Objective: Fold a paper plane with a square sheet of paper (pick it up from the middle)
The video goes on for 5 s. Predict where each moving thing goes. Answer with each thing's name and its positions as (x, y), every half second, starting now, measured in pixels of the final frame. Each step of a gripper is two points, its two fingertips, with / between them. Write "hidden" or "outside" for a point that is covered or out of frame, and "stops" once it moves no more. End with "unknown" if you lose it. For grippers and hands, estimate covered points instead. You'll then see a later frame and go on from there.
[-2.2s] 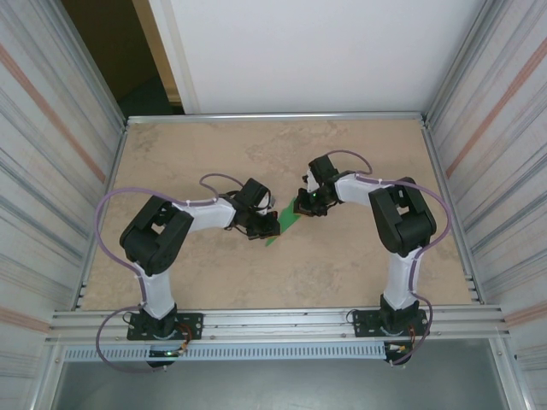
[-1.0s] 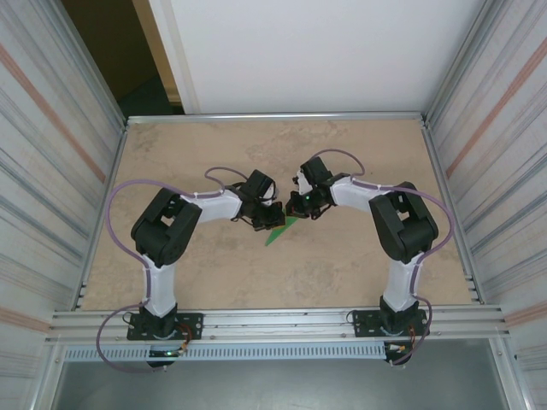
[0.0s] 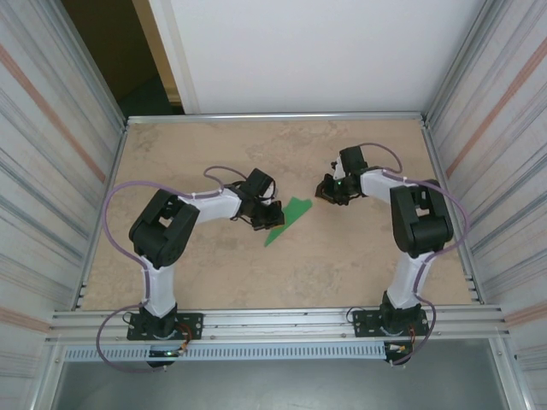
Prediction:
green paper plane: (289, 217) (289, 217) (288, 218) (288, 218) (288, 219) (279, 219) (271, 220) stops
robot's left gripper: (283, 225)/(284, 224) (249, 200)/(259, 195) (212, 218)/(234, 206) (208, 220)/(232, 208) (207, 218)/(231, 206) (198, 217)/(216, 202) (212, 222)/(226, 209) (243, 227)/(255, 219) (258, 220)/(263, 217) (260, 216)/(260, 215) (257, 216)/(258, 216)
robot's right gripper: (316, 195)/(318, 196) (296, 201)/(311, 206) (280, 211)/(297, 217) (292, 215)/(302, 219) (300, 219)/(301, 220) (275, 202)/(276, 202) (276, 211)/(276, 211) (282, 213)/(283, 214) (283, 214)/(284, 214) (286, 213)/(287, 213) (285, 211)/(295, 214)

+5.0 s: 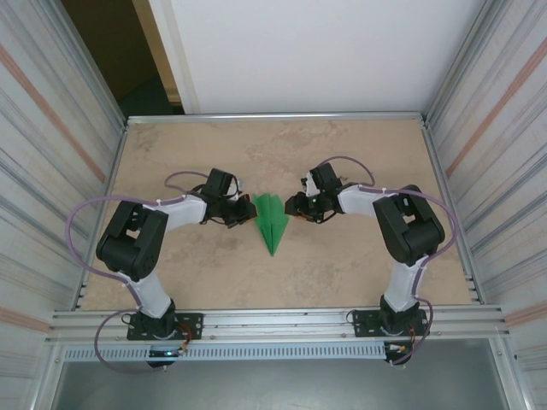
green paper plane: (271, 220) (271, 220) (271, 220) (271, 220) (276, 217) (299, 194) (309, 181) (308, 181) stops
robot's left gripper: (257, 216)/(258, 216) (257, 216)/(258, 216) (257, 216)/(258, 216) (257, 216)/(258, 216) (255, 216)/(258, 215) (225, 212)/(237, 205) (221, 218)/(236, 209) (221, 219)/(237, 209) (221, 219)/(237, 209) (221, 220)/(237, 210) (215, 221)/(237, 208)
robot's right gripper: (285, 212)/(294, 215) (266, 225)/(281, 225) (260, 228)/(274, 227) (268, 231)/(277, 230) (270, 229)/(273, 228) (305, 204)/(306, 204) (309, 191)/(311, 191) (307, 191)/(313, 190) (306, 190)/(311, 190) stops

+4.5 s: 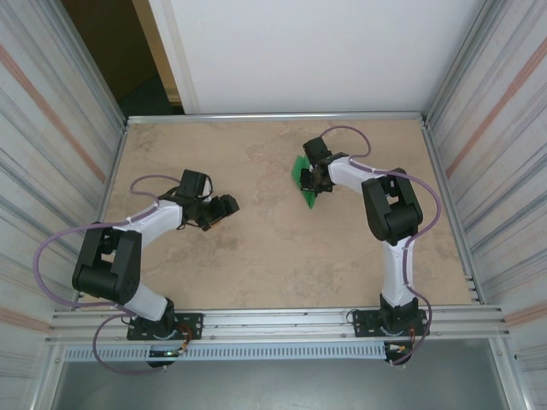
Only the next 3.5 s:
robot's left gripper: (221, 220)/(237, 210) (214, 220)/(237, 207) (209, 220)/(232, 207) (187, 205)/(211, 190) (148, 199)/(177, 188) (148, 206)/(178, 200) (158, 200)/(187, 198) (168, 192)/(196, 192)
robot's right gripper: (307, 187)/(310, 188) (307, 187)/(309, 187) (305, 187)/(312, 188) (310, 168)/(324, 170) (382, 179)/(412, 193) (388, 195)/(416, 208) (375, 189)/(403, 196) (373, 187)/(401, 193)

